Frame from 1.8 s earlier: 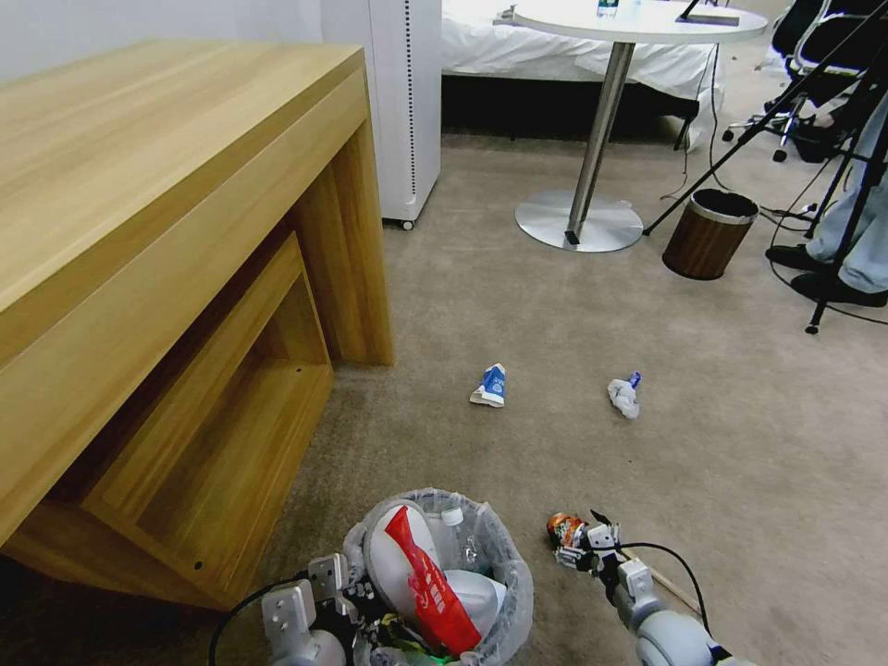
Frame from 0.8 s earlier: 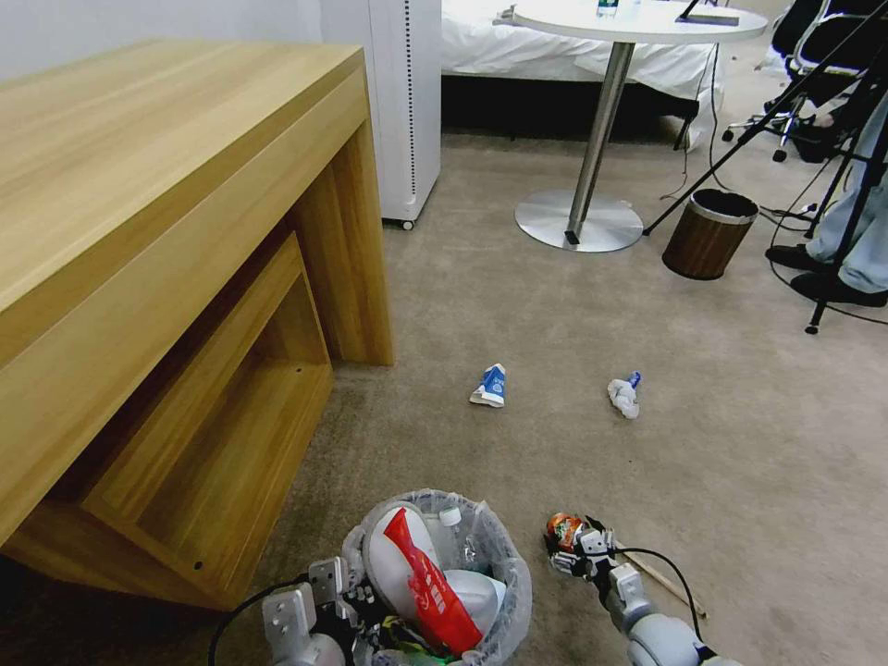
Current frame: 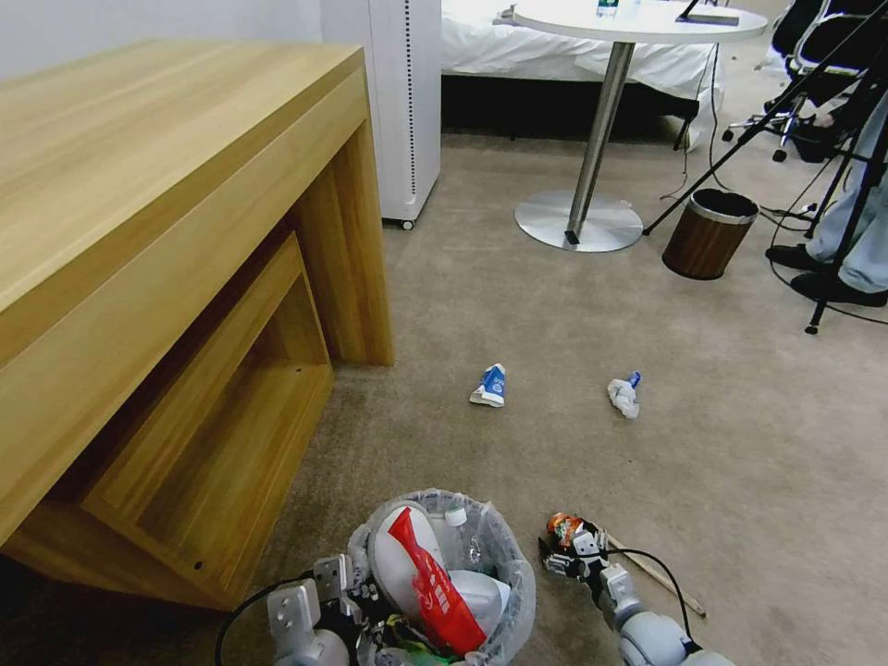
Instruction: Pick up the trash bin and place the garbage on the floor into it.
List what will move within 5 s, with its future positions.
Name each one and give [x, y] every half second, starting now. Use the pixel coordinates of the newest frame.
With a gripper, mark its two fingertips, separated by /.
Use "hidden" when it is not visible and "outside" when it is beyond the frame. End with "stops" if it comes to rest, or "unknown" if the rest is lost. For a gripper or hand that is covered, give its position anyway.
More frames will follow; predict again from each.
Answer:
trash bin with plastic liner: [443, 588] [445, 588] [445, 588] [443, 577] [454, 573] [461, 555] [459, 527] stops
crushed orange can: [569, 533] [566, 533] [565, 529] [572, 504] [538, 423] [484, 423] [443, 470] [448, 490] [458, 508] [464, 520] [467, 518]
robot's left gripper: [372, 581]/[373, 581] [375, 581]/[375, 581] [375, 578]/[376, 578] [372, 566]/[372, 566] [385, 559]/[385, 559] [393, 541]/[394, 541] [399, 512]/[399, 512] [396, 510]/[397, 510] [395, 516]/[396, 515] [393, 514]/[393, 514] [398, 508]/[398, 508]
robot's right gripper: [582, 520]/[540, 539] [574, 516]/[533, 536] [567, 511]/[540, 523] [574, 485]/[546, 496] [548, 392]/[519, 405] [481, 394]/[452, 418] [435, 444]/[407, 471] [440, 457]/[412, 486] [455, 455]/[418, 499] [475, 396]/[434, 435] [592, 319]/[537, 331]

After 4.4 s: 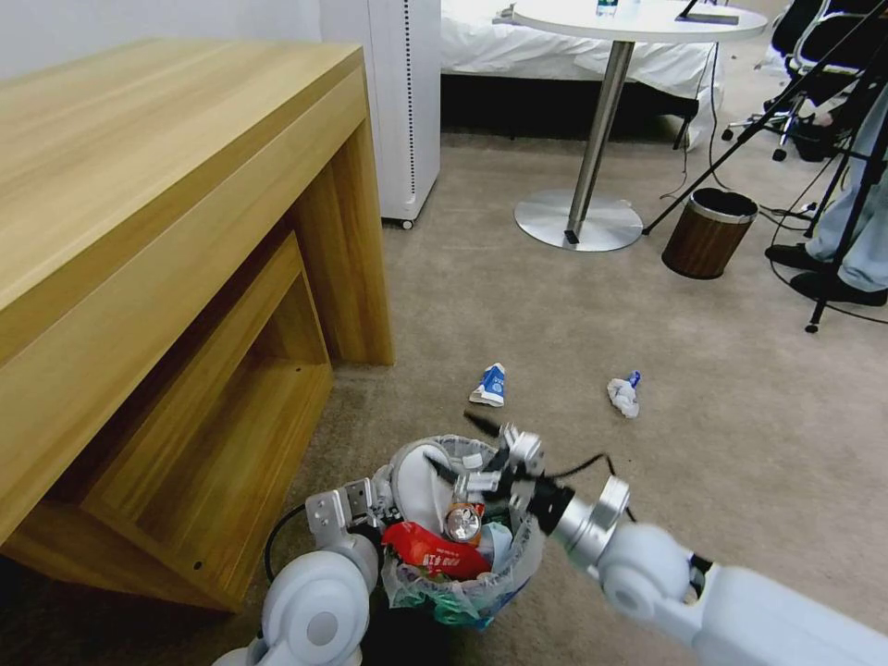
trash bin with plastic liner: [458, 531] [461, 530] [465, 524] [469, 531] [468, 551] [469, 561] [471, 564] [473, 568] [472, 570] [470, 576] [469, 582]
crushed orange can: [463, 520] [466, 518] [470, 513] [473, 520] [473, 537] [473, 547] [475, 550] [477, 555] [476, 556] [474, 564] [473, 571]
robot's left gripper: [394, 513]/[394, 513] [396, 509]/[397, 509] [399, 503]/[399, 503] [402, 505]/[402, 505] [400, 526]/[400, 526] [399, 538]/[400, 537] [407, 537]/[407, 537] [408, 542]/[408, 542] [405, 542]/[405, 542] [401, 549]/[401, 549] [400, 556]/[400, 556]
robot's right gripper: [466, 419]/[426, 460] [557, 322]/[505, 342] [687, 316]/[623, 325] [728, 374]/[672, 403] [699, 443]/[666, 486] [706, 477]/[677, 517] [699, 489]/[666, 522] [678, 491]/[645, 521] [653, 497]/[622, 528] [633, 510]/[604, 542] [630, 526]/[602, 561]

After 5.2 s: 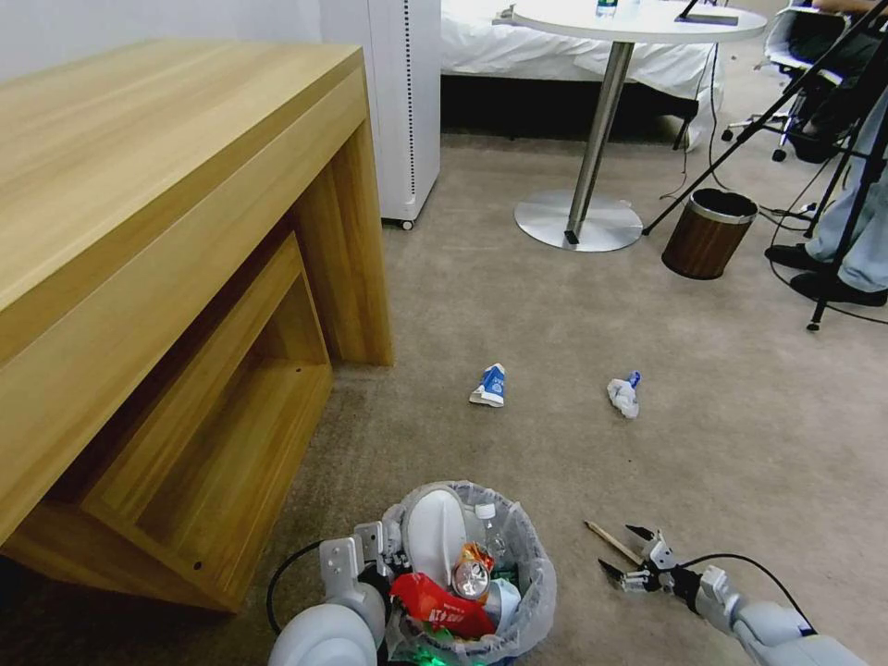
wooden stick: [645, 569] [645, 569] [645, 569] [645, 569] [645, 569] [645, 569] [645, 569] [645, 569] [645, 568] [633, 542] [593, 468]
robot's right gripper: [630, 528]/[602, 562] [629, 530]/[601, 564] [625, 533]/[597, 566] [632, 532]/[604, 566] [634, 535]/[606, 567] [641, 536]/[611, 568] [637, 540]/[611, 567] [630, 539]/[612, 557] [618, 541]/[616, 543] [614, 532]/[614, 532] [586, 432]/[585, 432]

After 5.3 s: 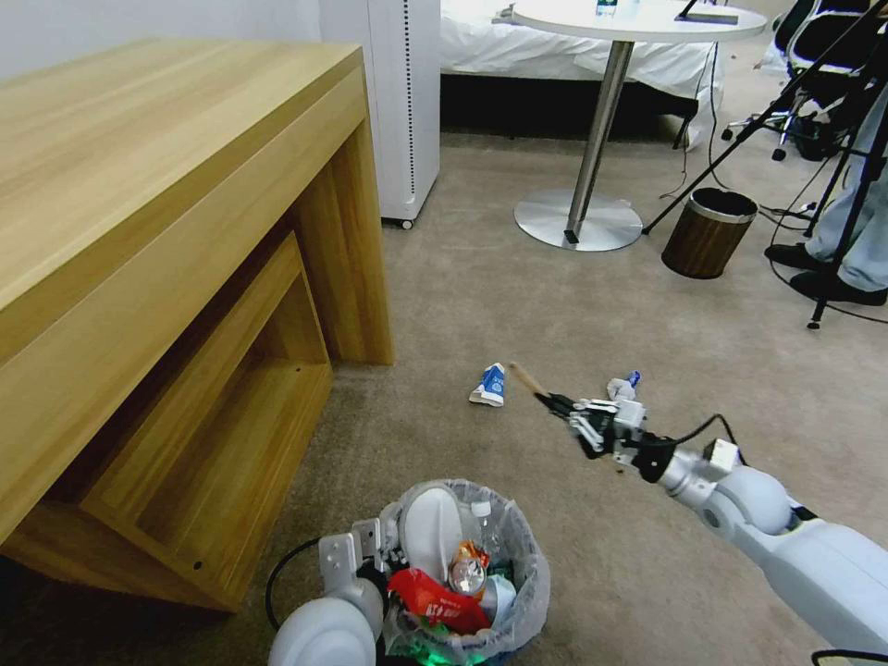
trash bin with plastic liner: [465, 580] [475, 543] [484, 547] [489, 531] [487, 527] [487, 525] [487, 523] [489, 524] [492, 524] [495, 521] [499, 520]
crushed orange can: [469, 570] [480, 530] [488, 534] [493, 517] [491, 519] [490, 521] [490, 522] [493, 525] [497, 525] [500, 523] [506, 525]
wooden stick: [566, 418] [488, 444] [458, 415] [443, 442] [446, 461] [457, 481] [467, 498] [473, 499] stops
robot's left gripper: [397, 551]/[397, 551] [407, 518]/[407, 518] [416, 522]/[416, 522] [421, 505]/[422, 505] [419, 495]/[420, 495] [423, 493]/[423, 493] [422, 496]/[422, 496] [423, 495]/[423, 495] [426, 495]/[426, 495] stops
robot's right gripper: [535, 393]/[535, 393] [465, 423]/[465, 423] [431, 394]/[431, 394] [404, 423]/[404, 423] [414, 452]/[414, 452] [421, 467]/[421, 468] [438, 490]/[438, 490] [443, 486]/[443, 486] [456, 479]/[452, 498] [465, 449]/[454, 507] [493, 378]/[471, 447]

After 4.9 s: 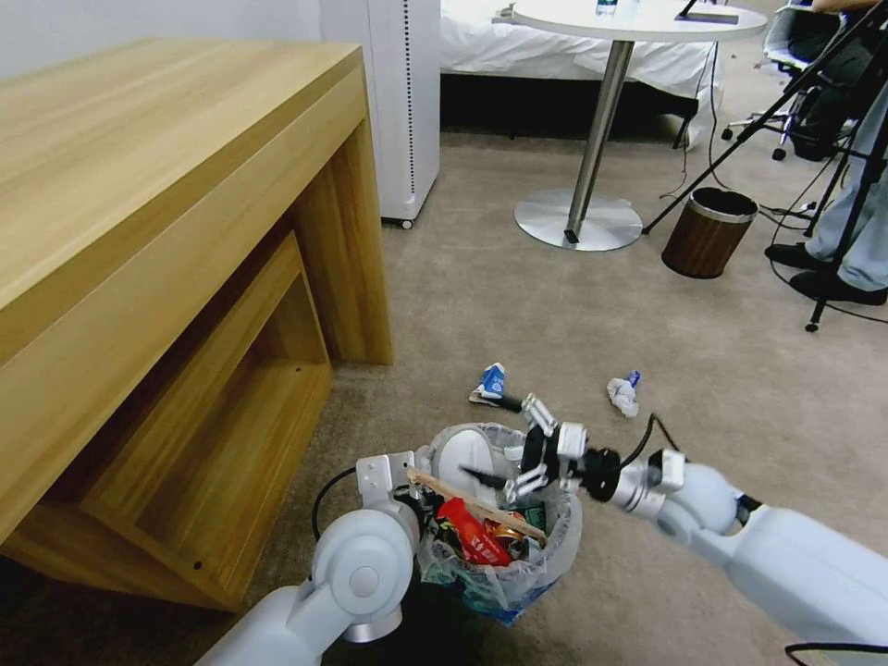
trash bin with plastic liner: [498, 523] [505, 507] [508, 516] [516, 517] [522, 516] [504, 522] [481, 512] [463, 508] [455, 516] [455, 521] [457, 531]
crushed orange can: [505, 527] [511, 514] [512, 522] [521, 522] [527, 520] [510, 527] [488, 517] [470, 513] [464, 519] [465, 524] [467, 534]
wooden stick: [477, 505] [483, 489] [487, 498] [495, 498] [500, 497] [482, 503] [460, 496] [442, 494] [433, 501] [433, 508] [434, 518]
robot's left gripper: [430, 492]/[430, 492] [434, 477]/[434, 477] [439, 489]/[439, 489] [449, 471]/[449, 471] [454, 481]/[454, 481] [442, 487]/[442, 487] [418, 486]/[418, 486] [397, 476]/[397, 476] [388, 492]/[388, 492] [387, 498]/[387, 498] [390, 505]/[390, 505]
robot's right gripper: [483, 396]/[464, 467] [550, 312]/[516, 368] [622, 290]/[575, 325] [720, 315]/[656, 318] [789, 398]/[717, 385] [791, 402]/[717, 390] [781, 405]/[708, 394] [769, 404]/[698, 393] [753, 394]/[684, 385] [746, 387]/[677, 379] [740, 387]/[673, 380]

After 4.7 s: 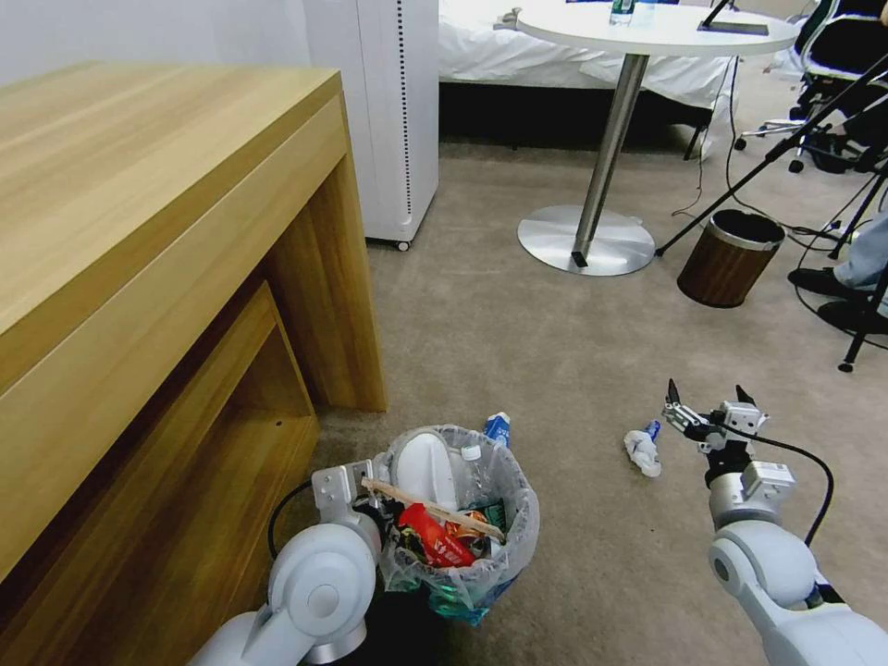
trash bin with plastic liner: [457, 523] [457, 537] [447, 545] [450, 547] [450, 550] [450, 554] [447, 556] [413, 549] [354, 538] [328, 529] [322, 524]
crushed orange can: [466, 526] [468, 540] [458, 549] [461, 549] [461, 553] [461, 557] [458, 559] [426, 553] [373, 543] [350, 533] [344, 528]
wooden stick: [434, 509] [434, 523] [425, 531] [427, 533] [428, 537] [428, 540] [427, 542] [391, 539] [330, 535] [304, 526] [297, 522]
robot's left gripper: [388, 498]/[389, 498] [390, 508]/[390, 508] [380, 520]/[380, 520] [382, 520]/[382, 520] [384, 523]/[384, 523] [385, 528]/[386, 528] [383, 529]/[384, 529] [359, 529]/[359, 529] [286, 521]/[286, 521] [260, 523]/[260, 523] [251, 517]/[251, 517]
robot's right gripper: [743, 388]/[675, 380] [738, 384]/[671, 377] [725, 376]/[659, 371] [727, 372]/[661, 368] [722, 375]/[657, 370] [723, 371]/[658, 366] [715, 369]/[650, 366] [714, 366]/[649, 364] [709, 364]/[644, 361] [692, 356]/[629, 352] [663, 353]/[604, 348]

